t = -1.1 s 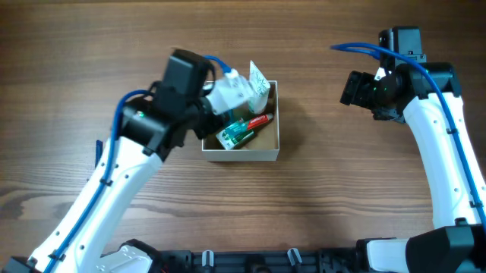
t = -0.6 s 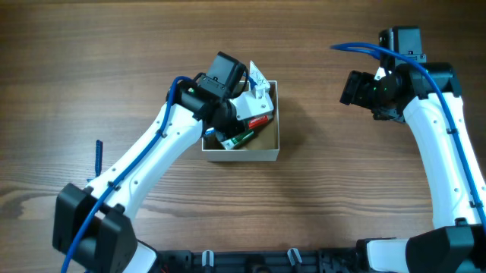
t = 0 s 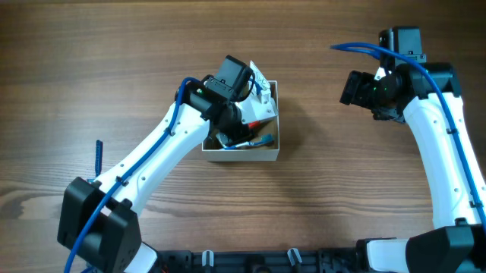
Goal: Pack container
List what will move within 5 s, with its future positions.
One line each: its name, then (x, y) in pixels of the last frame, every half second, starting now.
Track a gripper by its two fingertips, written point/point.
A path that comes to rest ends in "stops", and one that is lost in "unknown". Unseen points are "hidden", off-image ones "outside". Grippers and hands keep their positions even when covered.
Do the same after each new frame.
blue disposable razor: (98, 162) hidden (98, 162) (99, 159) (107, 144) (115, 130) hidden (242, 142) stops
robot's left gripper: (241, 113)/(248, 136) (98, 95)/(145, 98) (70, 157)/(106, 140) (90, 165)/(120, 152) (106, 156)/(109, 155) (113, 142)/(113, 142) (209, 102)/(209, 102) (243, 120)/(247, 131) (168, 78)/(208, 97) (122, 98)/(164, 96) (105, 139)/(155, 141)
robot's right gripper: (348, 95)/(385, 108) (348, 95)/(385, 108) (348, 97)/(385, 110) (348, 97)/(385, 110) (348, 97)/(385, 110) (348, 98)/(385, 111) (378, 92)/(406, 120) (379, 98)/(409, 124) (342, 81)/(381, 89) (326, 70)/(369, 69) (352, 130)/(398, 132)

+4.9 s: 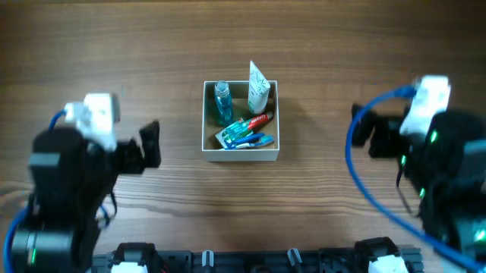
robot's left gripper: (109, 122)/(157, 123) (100, 166)/(148, 162) (101, 167)/(148, 163) (100, 168)/(147, 163) (100, 168)/(147, 163) (100, 168)/(147, 163) (100, 168)/(147, 163) (118, 170)/(162, 169) (130, 144)/(170, 146) stops
robot's right gripper: (355, 107)/(403, 109) (349, 151)/(392, 155) (349, 152)/(391, 156) (357, 160)/(401, 163) (343, 140)/(382, 139) (335, 141)/(373, 138) stops

